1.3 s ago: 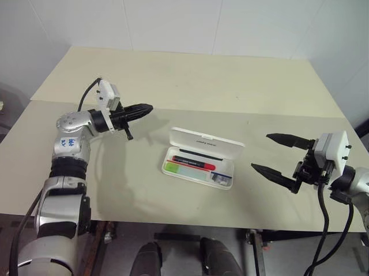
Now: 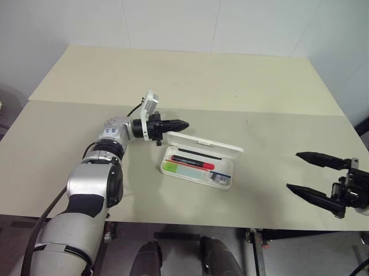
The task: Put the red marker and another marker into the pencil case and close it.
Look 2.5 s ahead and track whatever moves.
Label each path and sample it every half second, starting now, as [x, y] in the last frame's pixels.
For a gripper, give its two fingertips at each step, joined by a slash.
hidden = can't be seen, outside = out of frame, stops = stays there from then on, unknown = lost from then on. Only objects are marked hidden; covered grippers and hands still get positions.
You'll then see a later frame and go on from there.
white plastic pencil case: [201, 160] [201, 164] [201, 166] stops
left gripper: [189, 124]/[189, 125] [191, 139]/[191, 141] [192, 153]/[192, 155] [193, 163]/[193, 165] [197, 155]/[196, 157] [181, 131]/[181, 136]
right gripper: [296, 154]/[287, 185] [306, 142]/[296, 173] [311, 131]/[302, 161] [311, 124]/[303, 154] [305, 123]/[296, 152] [297, 113]/[289, 143]

